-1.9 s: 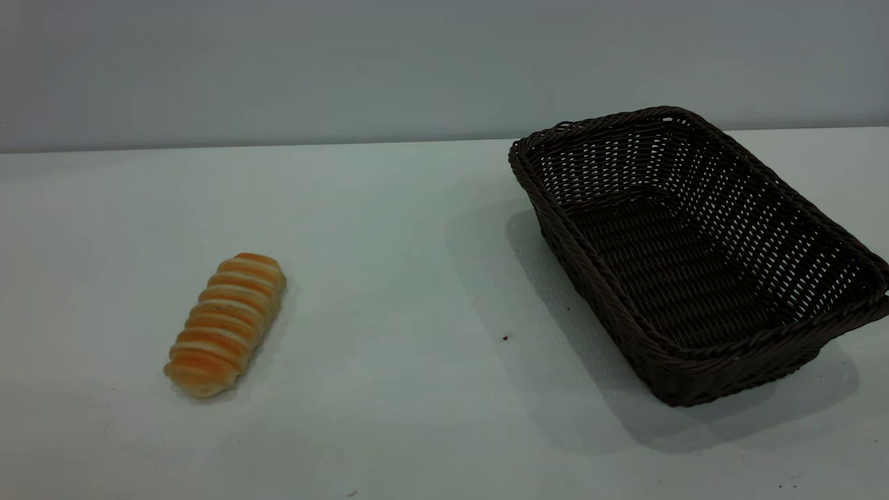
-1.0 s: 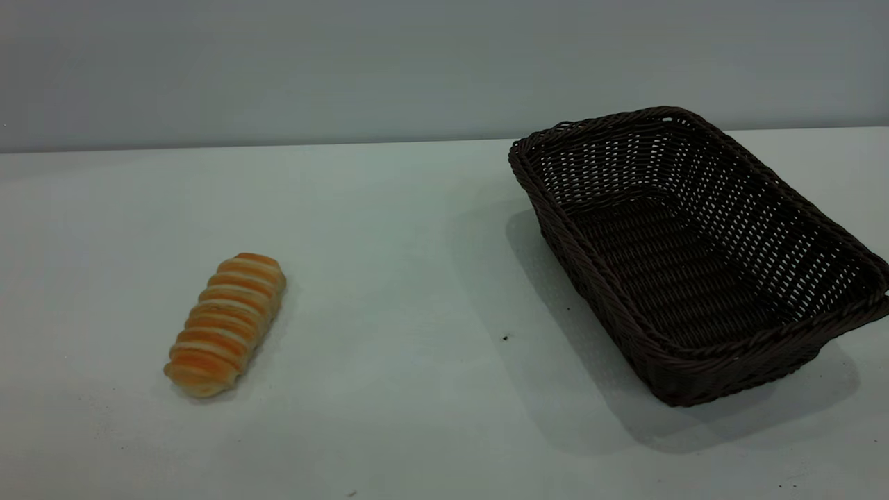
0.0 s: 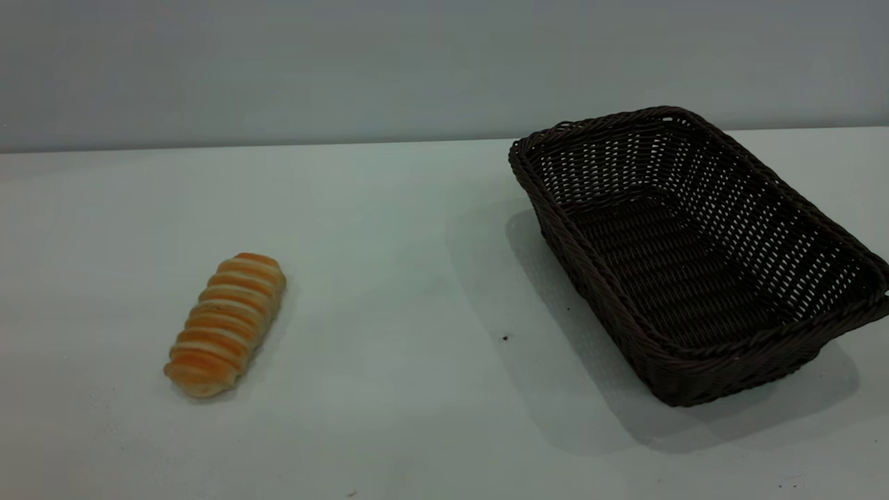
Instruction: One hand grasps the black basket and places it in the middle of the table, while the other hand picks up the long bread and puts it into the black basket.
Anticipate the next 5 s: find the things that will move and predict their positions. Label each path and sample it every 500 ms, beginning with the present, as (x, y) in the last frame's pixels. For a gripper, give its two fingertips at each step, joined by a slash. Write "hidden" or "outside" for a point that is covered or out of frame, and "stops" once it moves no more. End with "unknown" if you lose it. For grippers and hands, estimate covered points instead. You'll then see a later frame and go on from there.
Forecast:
black wicker basket: (697, 257) (697, 257) (697, 257) (697, 256) (697, 256) (612, 214) (523, 224) (489, 253) (495, 268) (500, 282) (500, 282)
robot's left gripper: outside outside outside outside outside outside outside outside outside/(29, 211) (75, 285)/(141, 284) (191, 308)/(245, 313)
robot's right gripper: outside outside (748, 240)/(819, 301) (720, 313)/(774, 376) (764, 354)/(780, 378) (758, 325)/(766, 334) (693, 225)/(703, 229) (626, 274)/(635, 276) (629, 230)/(668, 232) outside outside

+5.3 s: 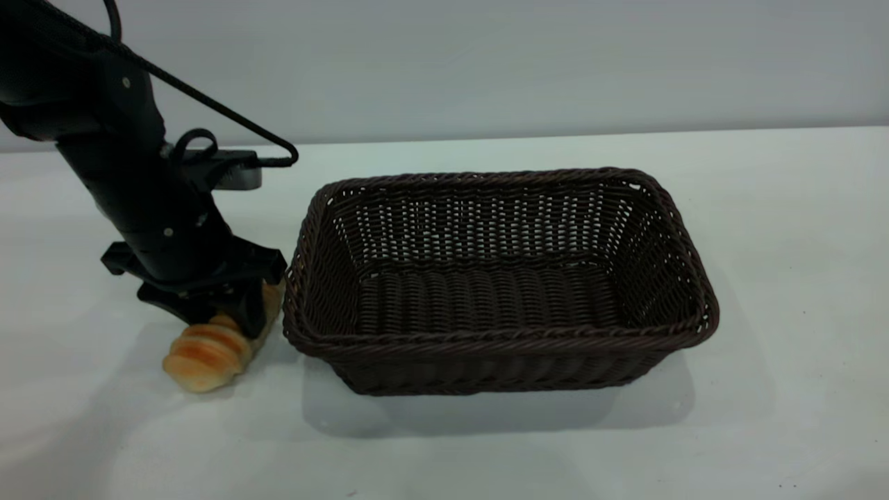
long ridged bread: (226, 324) (193, 216) (330, 158) (461, 205) (489, 260) (517, 314) (522, 325) stops
robot's left gripper: (214, 327)/(258, 331) (156, 263)/(165, 265) (325, 109)/(335, 112) (449, 240)/(482, 260) (326, 84)/(383, 132) outside outside outside outside outside outside

